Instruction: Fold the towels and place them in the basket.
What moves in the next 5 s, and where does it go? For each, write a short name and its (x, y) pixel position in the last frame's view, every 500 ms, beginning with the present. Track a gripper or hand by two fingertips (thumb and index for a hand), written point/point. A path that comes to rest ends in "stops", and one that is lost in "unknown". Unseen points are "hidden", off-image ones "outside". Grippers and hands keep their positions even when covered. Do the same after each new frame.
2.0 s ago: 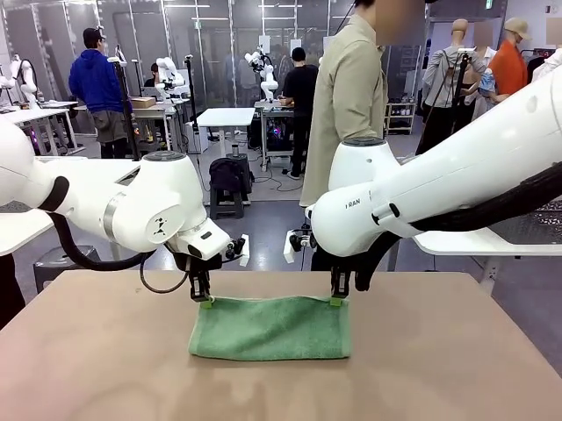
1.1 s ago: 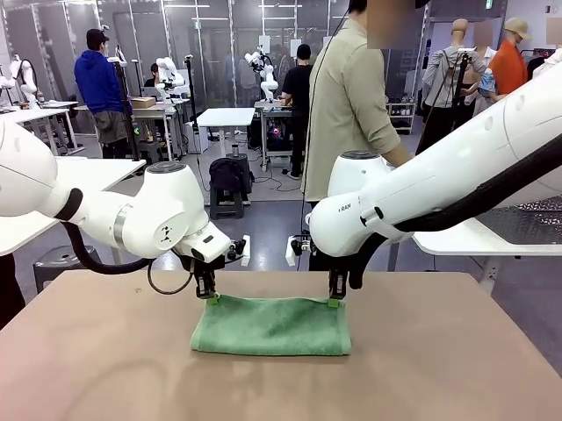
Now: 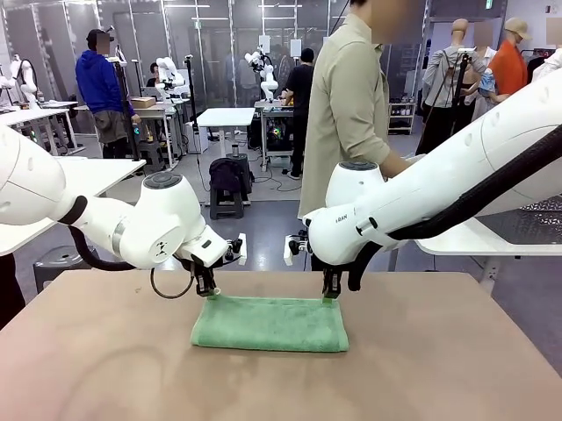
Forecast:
gray towel: hidden (450, 217) (450, 225) (450, 228) (451, 229) (451, 229) hidden hidden hidden hidden hidden
hand on the left: outside outside (473, 225)/(468, 233) (472, 231)/(465, 240) (454, 228)/(449, 239) (384, 239)/(378, 248) outside outside outside (381, 233)/(376, 242) (372, 224)/(364, 232)
robot's left gripper: (214, 299)/(214, 285) (211, 297)/(211, 276) (197, 277)/(199, 255) (150, 257)/(159, 238) (135, 256)/(145, 241) stops
robot's right gripper: (327, 292)/(327, 304) (325, 278)/(325, 297) (329, 251)/(316, 267) (357, 253)/(332, 260) (366, 259)/(339, 264) (371, 263)/(343, 267) (388, 288)/(359, 284) (388, 318)/(360, 312) (366, 333)/(340, 325) (354, 329)/(329, 321) (351, 329)/(327, 323)

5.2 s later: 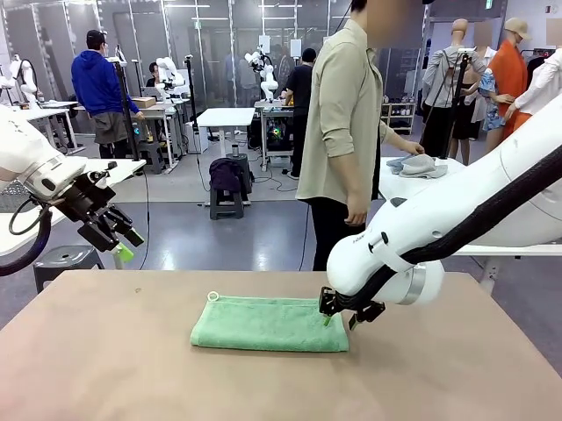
light green towel: (270, 325) (270, 325) (270, 325) (275, 324) (273, 324) (268, 325) (263, 326) (253, 326) (248, 325) (245, 324) (243, 324)
dark green towel: hidden hidden (420, 158) (422, 142) (418, 138) (409, 143) (400, 149) (396, 149) hidden hidden hidden
hand on the left: (365, 218)/(356, 225) (367, 217)/(356, 224) (368, 216)/(356, 222) (376, 212)/(365, 218) (387, 194)/(378, 199) (398, 165)/(392, 172) (410, 137)/(407, 145) (420, 124)/(421, 131) outside (412, 121)/(417, 126) (414, 121)/(420, 125)
hand on the right: (417, 154)/(424, 153) (417, 154)/(423, 152) (416, 154)/(423, 151) (415, 122)/(418, 124) (413, 109)/(415, 113) (410, 113)/(413, 117) (407, 117)/(411, 120) (408, 118)/(414, 120) outside outside outside
robot's right gripper: (350, 328)/(326, 323) (343, 330)/(328, 326) (336, 328)/(335, 328) (338, 327)/(336, 327) (348, 311)/(347, 311) (332, 314)/(330, 314) (290, 323)/(288, 323) (252, 319)/(250, 319) (236, 312)/(233, 312) (227, 305)/(225, 304) (223, 309)/(217, 307)

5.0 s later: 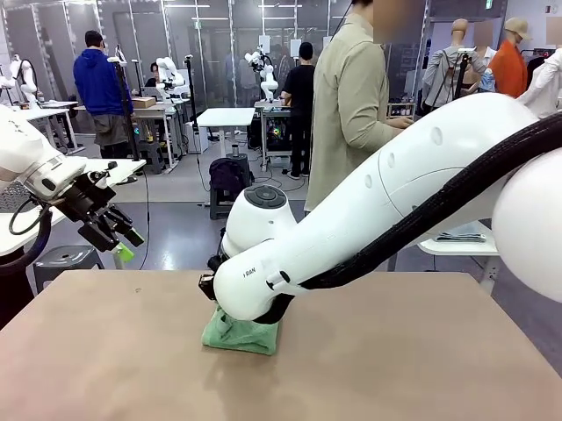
hand on the left: (414, 121)/(420, 125) (438, 114)/(445, 118) outside outside outside outside outside outside outside outside outside
robot's right gripper: (223, 309)/(217, 307) (226, 303)/(211, 297) (241, 295)/(222, 287) (285, 278)/(264, 272) (288, 279)/(266, 273) (288, 279)/(267, 273) (288, 279)/(266, 273) (288, 279)/(266, 273) (288, 300)/(267, 296) (277, 314)/(257, 310) (280, 316)/(260, 312)

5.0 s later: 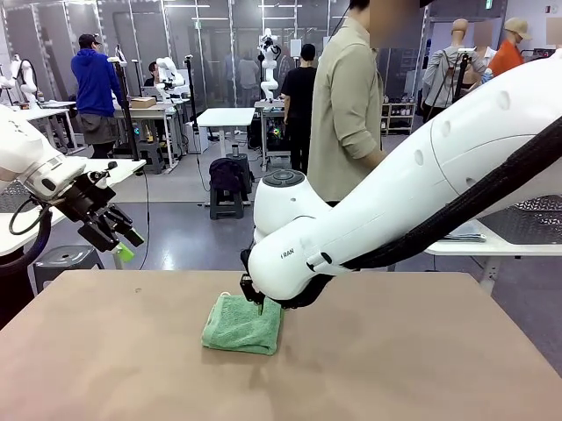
light green towel: (243, 323) (243, 323) (243, 323) (243, 323) (244, 323) (245, 323) (245, 323) (249, 321) (308, 309) (366, 297) (401, 293)
robot's right gripper: (280, 316)/(260, 312) (279, 316)/(260, 313) (281, 318)/(262, 315) (281, 321)/(262, 319) (276, 322)/(270, 321) (274, 320)/(271, 319) (274, 320)/(271, 319) (277, 315)/(275, 315) (320, 305)/(318, 305) (387, 293)/(385, 293) (426, 291)/(424, 291)

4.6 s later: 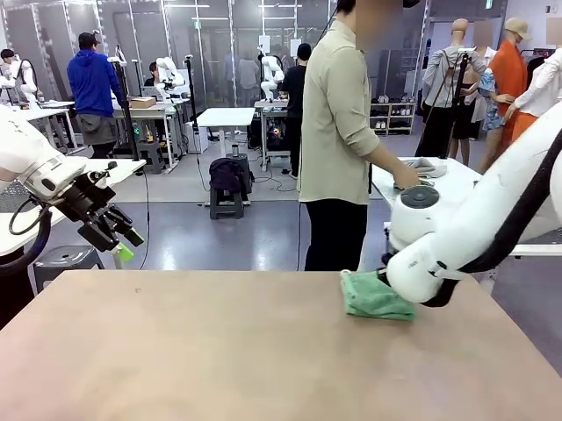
light green towel: (378, 295) (407, 293) (424, 292) stops
dark green towel: (413, 184) (407, 180) (417, 182) (443, 192) (452, 202) (452, 215) (453, 223) stops
hand on the left: (421, 182)/(415, 189) (418, 175)/(414, 182) (428, 174)/(422, 182) (459, 182)/(454, 192) (473, 198)/(467, 207) (470, 216)/(464, 225) (465, 229)/(461, 239) (393, 239)/(387, 250) (365, 239)/(355, 248) (390, 235)/(381, 244) (371, 239)/(362, 249)
robot's right gripper: (399, 292)/(397, 292) (431, 290)/(429, 290) (451, 290)/(443, 291) (465, 279)/(442, 281) (503, 265)/(475, 264) outside/(542, 219) outside/(560, 191) outside/(551, 196) stops

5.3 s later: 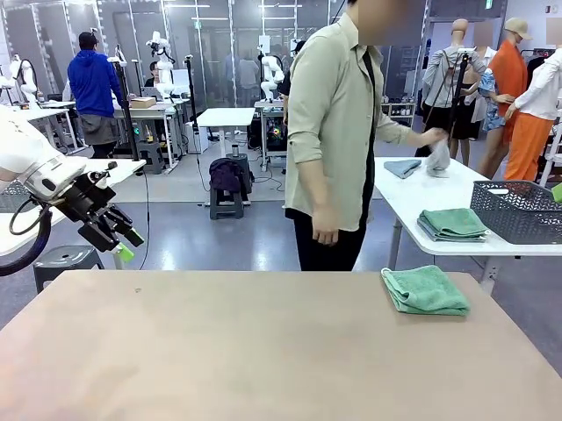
white towel: (438, 157) (450, 134) (289, 188) (260, 204) (261, 221) (274, 305) (277, 365) stops
hand on the left: (337, 235)/(332, 245) (350, 192)/(349, 202) (306, 159)/(303, 171) (241, 201)/(234, 210) (213, 185)/(205, 193) (211, 219)/(204, 232) (222, 302)/(216, 320) (233, 289)/(219, 306) (232, 274)/(223, 285) (256, 267)/(249, 277) (337, 237)/(329, 246)
hand on the right: (441, 136)/(447, 135) (435, 102)/(445, 102) (301, 149)/(304, 157) (261, 141)/(265, 150) (327, 184)/(332, 190) (365, 219)/(370, 228) (339, 298)/(340, 314) (332, 273)/(342, 289) (352, 232)/(359, 241) (356, 204)/(362, 210) (376, 177)/(382, 180)
robot's left gripper: (132, 258)/(142, 244) (132, 258)/(142, 244) (132, 258)/(142, 244) (132, 258)/(142, 244) (132, 258)/(142, 244) (132, 258)/(142, 244) (132, 258)/(142, 244) (132, 258)/(142, 244) (132, 258)/(142, 244) (132, 254)/(143, 238) (157, 256)/(169, 235)
robot's right gripper: outside/(552, 196) outside/(552, 196) outside/(552, 196) outside/(552, 196) outside/(552, 196) outside/(552, 196) outside/(552, 196) outside/(552, 196) outside/(552, 196) outside/(544, 172) (460, 127)/(446, 152)

